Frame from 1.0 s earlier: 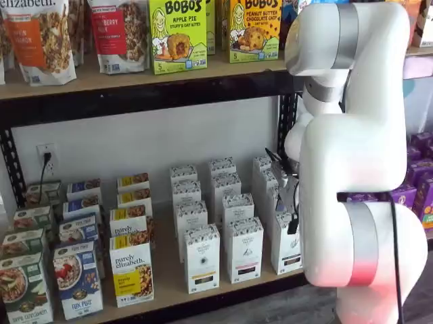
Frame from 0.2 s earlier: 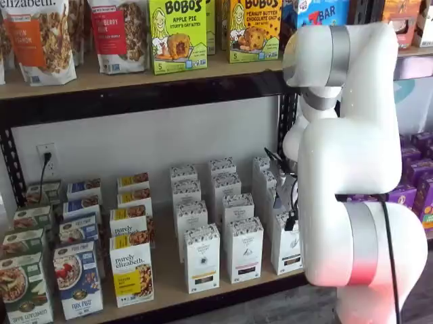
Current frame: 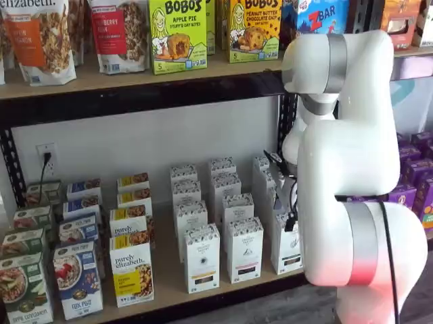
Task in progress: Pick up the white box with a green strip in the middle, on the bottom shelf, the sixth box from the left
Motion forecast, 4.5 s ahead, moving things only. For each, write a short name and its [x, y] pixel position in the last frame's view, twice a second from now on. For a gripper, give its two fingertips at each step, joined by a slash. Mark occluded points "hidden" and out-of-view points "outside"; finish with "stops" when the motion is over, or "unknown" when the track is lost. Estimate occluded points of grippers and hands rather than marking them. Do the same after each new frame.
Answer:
white box with green strip: [290, 243] [290, 243] [290, 243] [290, 243] [290, 243] [290, 245] [290, 248] [290, 251] [291, 253] [293, 255]
robot gripper: [288, 231]/[313, 226] [286, 234]/[311, 229] [286, 236]/[309, 231] [286, 237]/[308, 232] [287, 238]/[307, 234] [288, 240]/[308, 236] [288, 244]/[307, 240] [289, 246]/[309, 242] [290, 247]/[310, 243] [291, 248]/[312, 243]

